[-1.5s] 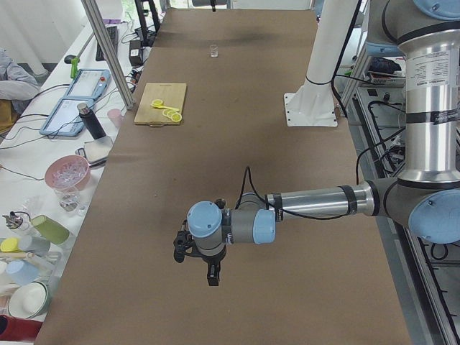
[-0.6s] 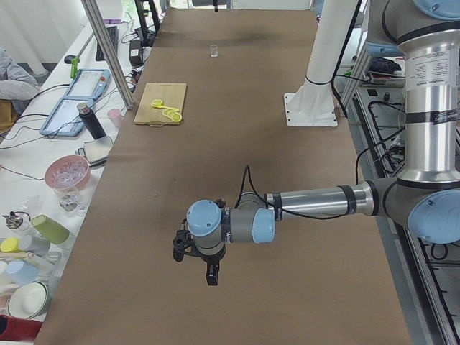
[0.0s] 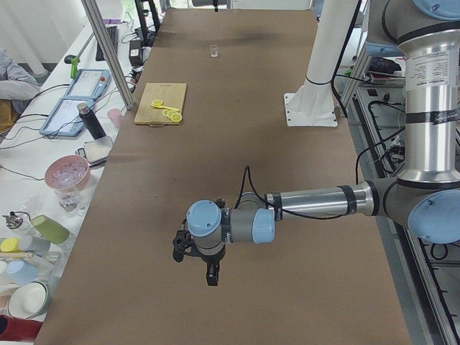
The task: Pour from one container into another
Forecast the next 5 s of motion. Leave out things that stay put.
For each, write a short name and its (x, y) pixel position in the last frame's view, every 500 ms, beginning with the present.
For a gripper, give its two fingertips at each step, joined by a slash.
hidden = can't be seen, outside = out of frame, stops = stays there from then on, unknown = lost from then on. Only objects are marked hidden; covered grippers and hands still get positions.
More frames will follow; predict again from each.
robot's left gripper: (215, 279)/(218, 252) (216, 280)/(218, 253) (216, 280)/(218, 253) (215, 279)/(217, 252) (213, 277)/(216, 250) (212, 276)/(215, 249) (212, 275)/(215, 248) (209, 272)/(211, 246) stops

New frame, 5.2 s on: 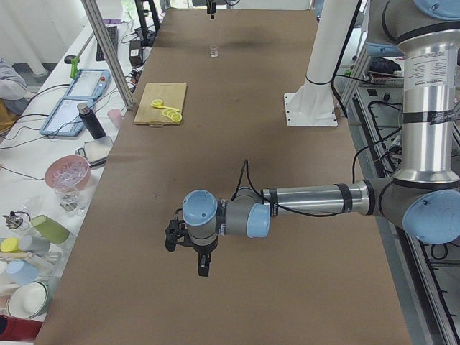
robot's left gripper: (206, 270)/(209, 244) (206, 270)/(209, 243) (204, 269)/(208, 243) (204, 270)/(208, 243) (195, 260)/(202, 235) (174, 236)/(189, 214) (163, 206)/(182, 191) (157, 191)/(177, 178) (162, 169)/(179, 154) (171, 151)/(183, 135) (187, 150)/(196, 135)
robot's right gripper: (214, 21)/(211, 16) (218, 27)/(215, 24) (223, 34)/(219, 32) (229, 38)/(221, 37) (231, 40)/(219, 37) (229, 41)/(218, 38) (227, 43)/(215, 40) (222, 45)/(210, 42) (220, 48)/(208, 46) (221, 51)/(209, 49) (220, 53)/(208, 51)

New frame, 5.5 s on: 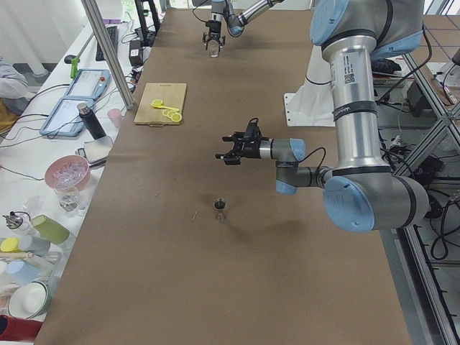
small clear glass cup: (213, 51) (213, 51) (213, 51) (213, 51) (209, 46) (204, 41) (200, 35) (197, 30) stops
robot's left gripper: (214, 155)/(221, 140) (232, 169)/(237, 153) (243, 186)/(246, 168) (243, 201)/(247, 182) (244, 208)/(247, 191) (243, 214)/(247, 196) (236, 219)/(239, 201) (229, 221)/(230, 203) (224, 222)/(225, 205) (223, 222)/(222, 205) (222, 220)/(221, 205)
robot's right gripper: (220, 54)/(208, 53) (220, 55)/(210, 53) (219, 56)/(210, 55) (218, 56)/(211, 55) (215, 51)/(208, 50) (210, 47)/(203, 45) (204, 41)/(197, 40) (202, 36)/(195, 34) stops

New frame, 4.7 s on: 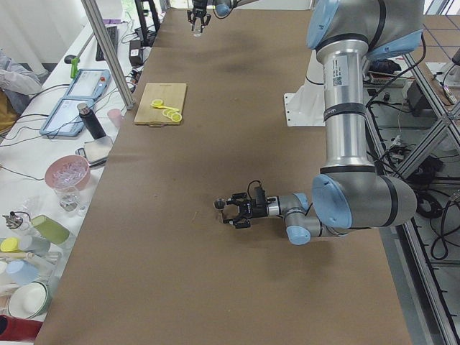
small clear glass cup: (198, 30) (197, 30) (197, 30) (197, 30) (196, 30) (197, 30) (198, 29) (201, 28) (204, 30) (206, 32) (208, 33)
metal jigger: (220, 210) (220, 210) (220, 210) (220, 210) (220, 210) (221, 196) (222, 180) (225, 155) (220, 136) (214, 119) (204, 103)
robot's left gripper: (223, 221)/(222, 205) (221, 220)/(220, 206) (219, 219)/(219, 209) (218, 219)/(218, 209) (218, 215)/(218, 210) (218, 207)/(218, 203) (220, 184)/(220, 179) (223, 160)/(223, 156) (223, 135)/(223, 131) (215, 119)/(215, 116) (200, 105)/(200, 103)
robot's right gripper: (202, 36)/(195, 34) (202, 35)/(194, 33) (201, 34)/(194, 32) (202, 35)/(194, 34) (201, 36)/(194, 34) (201, 35)/(193, 33) (202, 34)/(195, 33) (207, 33)/(198, 32) (209, 37)/(201, 35) (211, 40)/(202, 38) (213, 40)/(205, 39)

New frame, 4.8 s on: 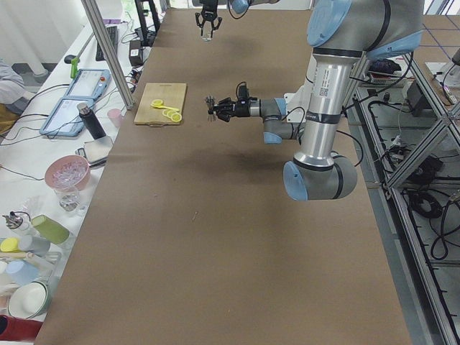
small clear glass cup: (207, 33) (210, 33) (210, 33) (209, 33) (207, 34) (203, 38) (197, 43) (194, 47) (196, 51) (196, 54) (195, 57)
metal jigger: (211, 109) (194, 94) (189, 87) (190, 85) (191, 83) (193, 81) (196, 80) stops
robot's left gripper: (205, 109)/(206, 107) (190, 97)/(191, 94) (186, 88)/(186, 85) (191, 90)/(191, 88) (191, 87)/(192, 85) (193, 84)/(194, 82) (196, 83)/(197, 81) stops
robot's right gripper: (213, 40)/(204, 39) (215, 39)/(206, 38) (218, 38)/(210, 37) (216, 39)/(208, 38) (213, 40)/(204, 39) (207, 45)/(198, 44) (200, 50)/(191, 49) (201, 53)/(192, 53) (202, 57)/(193, 56) (202, 61)/(192, 61) (201, 61)/(192, 61)

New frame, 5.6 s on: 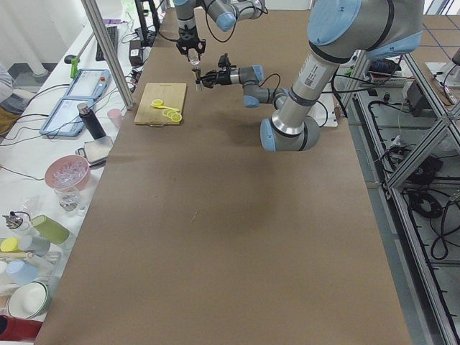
small clear glass cup: (194, 58) (194, 58) (194, 58) (194, 57) (194, 57) (194, 56) hidden hidden hidden hidden (188, 47)
robot's right gripper: (201, 62)/(192, 63) (203, 60)/(194, 62) (203, 60)/(194, 62) (201, 60)/(192, 62) (201, 60)/(192, 62) (201, 58)/(193, 60) (203, 57)/(195, 60) (204, 57)/(196, 60) (202, 55)/(194, 57) (197, 50)/(188, 52) (191, 47)/(182, 48)

